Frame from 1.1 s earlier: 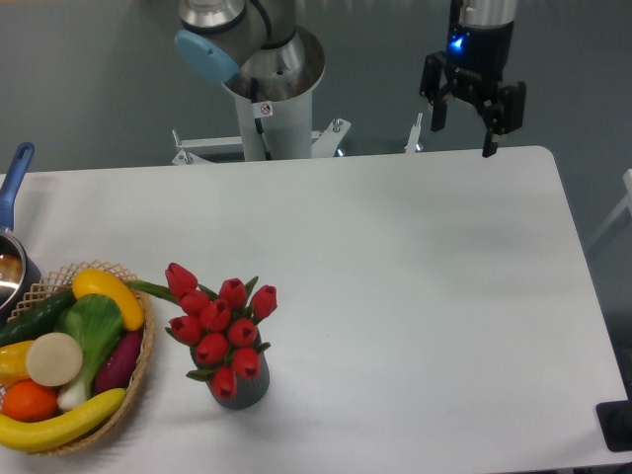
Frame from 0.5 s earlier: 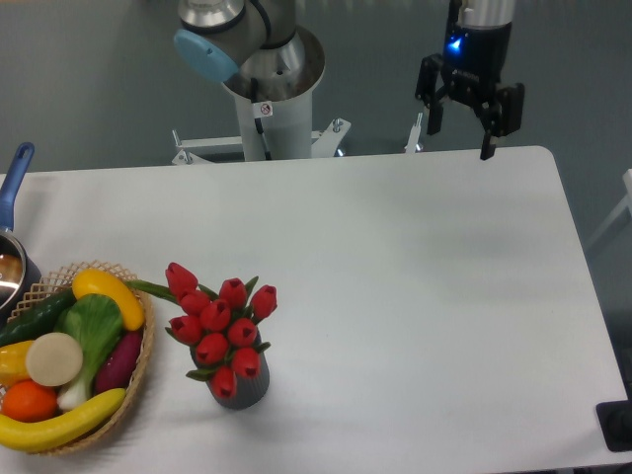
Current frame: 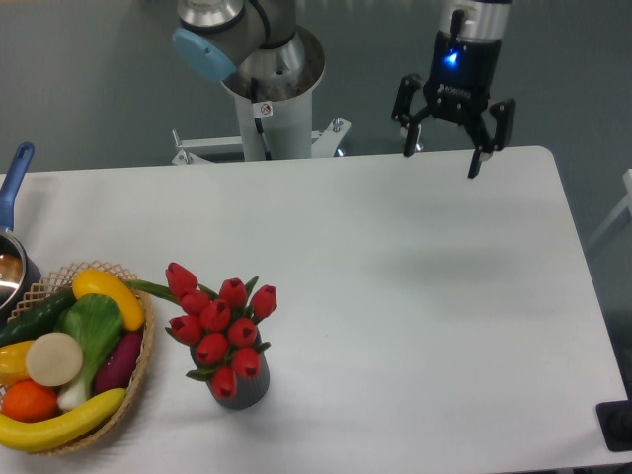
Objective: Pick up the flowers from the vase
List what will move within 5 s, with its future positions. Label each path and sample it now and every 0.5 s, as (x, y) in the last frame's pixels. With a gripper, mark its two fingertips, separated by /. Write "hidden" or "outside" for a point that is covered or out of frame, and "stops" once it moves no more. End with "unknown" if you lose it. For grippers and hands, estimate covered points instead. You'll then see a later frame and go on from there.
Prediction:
gripper: (469, 171)/(411, 151) (426, 246)/(367, 221) (363, 302)/(310, 265) (311, 335)/(265, 289) (288, 338)/(246, 290) (268, 343)/(229, 294) (254, 348)/(220, 298) (250, 358)/(217, 307) (243, 373)/(211, 319) (231, 369)/(211, 335) (230, 365)/(214, 338)

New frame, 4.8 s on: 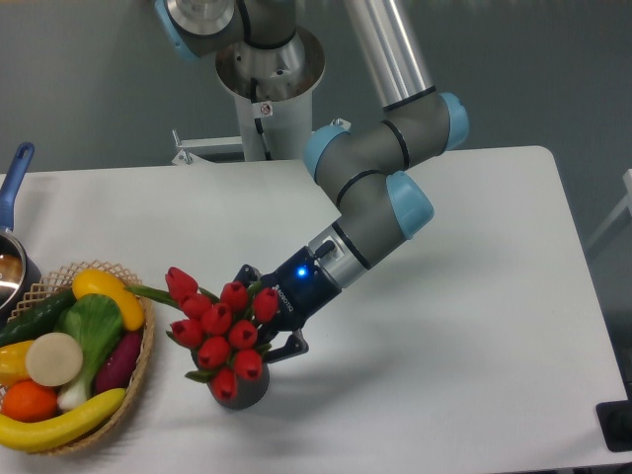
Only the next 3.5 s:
red tulip bouquet: (219, 330) (220, 328) (221, 316) (221, 291) (217, 269) (237, 249) (289, 225) (403, 203)
gripper: (231, 367)/(213, 337) (226, 361)/(212, 337) (226, 352)/(212, 331) (223, 326)/(207, 304) (218, 313)/(201, 290) (227, 298)/(206, 274) (276, 284)/(252, 262) (422, 251)/(392, 234)

